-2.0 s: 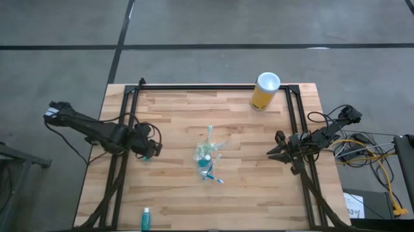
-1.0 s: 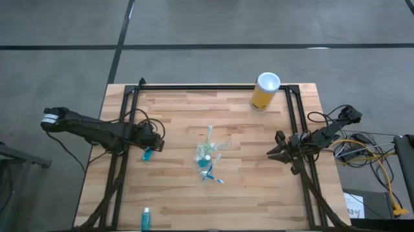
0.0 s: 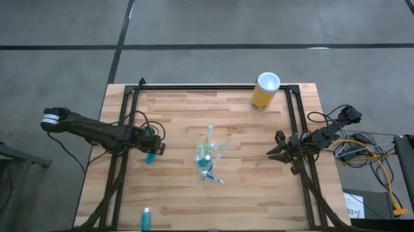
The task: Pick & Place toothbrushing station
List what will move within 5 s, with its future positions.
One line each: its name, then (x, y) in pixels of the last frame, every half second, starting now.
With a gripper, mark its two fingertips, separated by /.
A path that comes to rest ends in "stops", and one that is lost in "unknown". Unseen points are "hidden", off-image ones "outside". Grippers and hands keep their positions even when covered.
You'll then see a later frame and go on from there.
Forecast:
small blue mouthwash bottle: (152, 153) (160, 148) (168, 144) (174, 144) (180, 151) (189, 160) (199, 165) (203, 161) (203, 160) (203, 164) (204, 168)
robot's left gripper: (152, 147)/(156, 148) (156, 147)/(159, 148) (169, 137)/(171, 139) (179, 131)/(181, 134) (179, 145)/(180, 149) (190, 154)/(191, 158) (200, 163)/(201, 167) (206, 158)/(208, 162) (206, 157)/(208, 160) (206, 162)/(208, 165) (206, 163)/(209, 169)

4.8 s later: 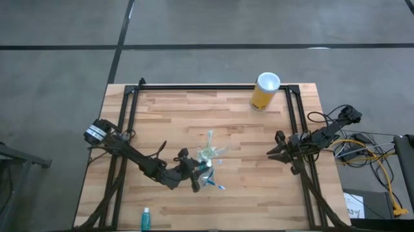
robot's left gripper: (206, 163)/(208, 168) (206, 164)/(209, 171) (195, 159)/(197, 168) (170, 161)/(175, 165) (150, 186)/(157, 189) (137, 204)/(144, 206) (142, 210)/(149, 212) (141, 211)/(149, 213) (143, 210)/(149, 212) (145, 212)/(150, 213) (165, 193)/(169, 195)

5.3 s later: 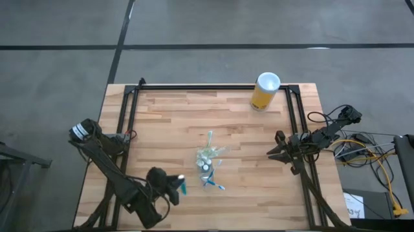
small blue mouthwash bottle: (182, 185) (192, 166) (199, 162) (201, 164) (201, 167) (201, 169) stops
robot's left gripper: (179, 178)/(182, 180) (189, 161)/(192, 164) (197, 155)/(200, 158) (198, 156)/(202, 159) (199, 161)/(203, 164) (198, 163)/(201, 166) (197, 162)/(203, 167) (195, 158)/(201, 164) (193, 149)/(198, 157) (189, 146)/(191, 157) (191, 143)/(188, 155)

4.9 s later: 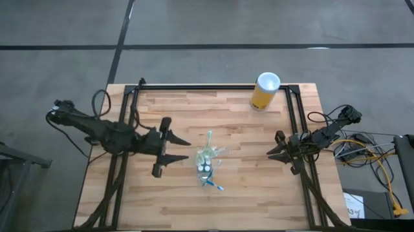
robot's left gripper: (191, 144)/(189, 156) (185, 134)/(182, 145) (167, 129)/(164, 139) (156, 129)/(153, 139) (157, 132)/(154, 140) (161, 135)/(159, 143) stops

